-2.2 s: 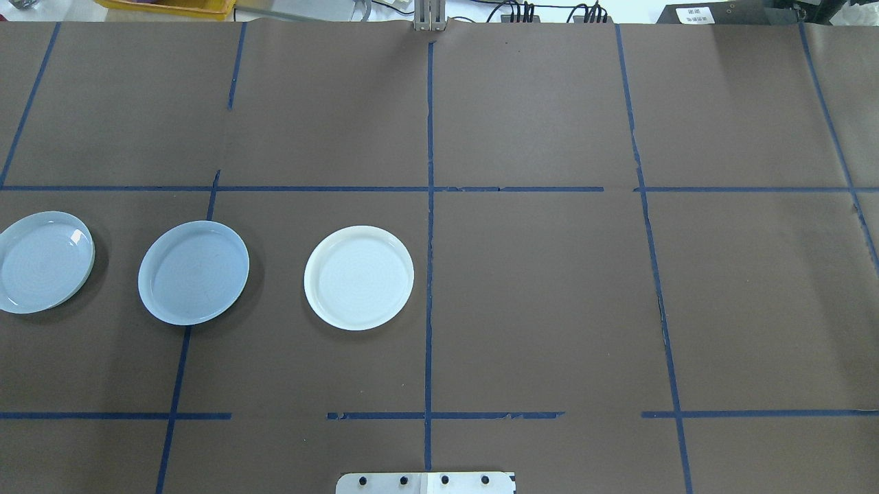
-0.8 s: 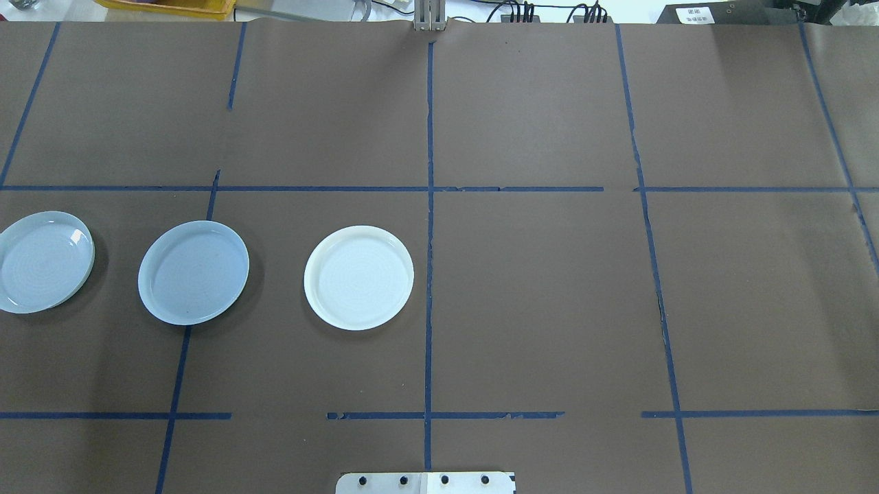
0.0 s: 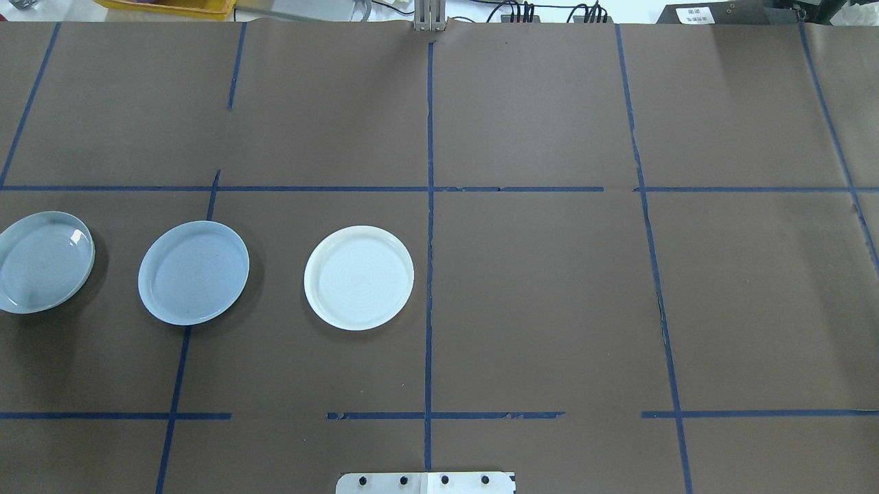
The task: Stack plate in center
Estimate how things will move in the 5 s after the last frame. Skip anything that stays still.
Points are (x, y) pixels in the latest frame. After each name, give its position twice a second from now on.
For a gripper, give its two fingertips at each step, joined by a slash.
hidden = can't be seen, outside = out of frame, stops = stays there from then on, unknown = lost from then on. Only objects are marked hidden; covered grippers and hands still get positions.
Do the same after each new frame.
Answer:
glossy light blue plate: (43, 262) (43, 262) (43, 263) (46, 270) (63, 275) (109, 258) (155, 251) (182, 257) (192, 272) stops
black gripper: outside (8, 268)/(0, 279) (4, 272)/(0, 277) outside (17, 279)/(11, 283) (64, 268)/(58, 272) (108, 266)/(103, 270) (143, 266)/(131, 274) (195, 247)/(156, 270) (276, 229)/(232, 256) (320, 259)/(279, 286)

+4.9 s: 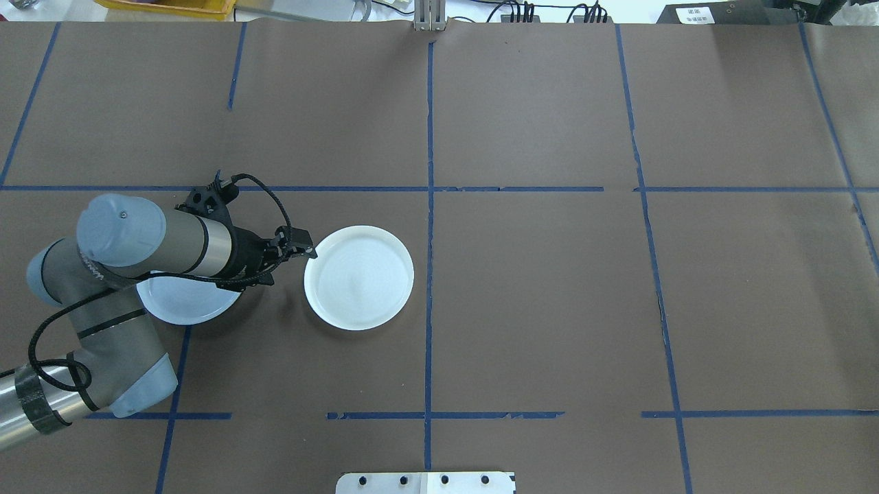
white plate: (358, 277) (358, 277) (363, 279) (355, 271) (288, 246) (211, 261) (186, 271) (183, 272) (191, 272) stops
black gripper: (316, 254)/(273, 281) (331, 277)/(298, 297) (327, 291)/(316, 297) (309, 286)/(304, 291) (238, 255)/(233, 260) (160, 265)/(153, 269) (136, 274)/(131, 278) (129, 271)/(114, 276) (123, 257)/(89, 267) (76, 228)/(32, 237) outside

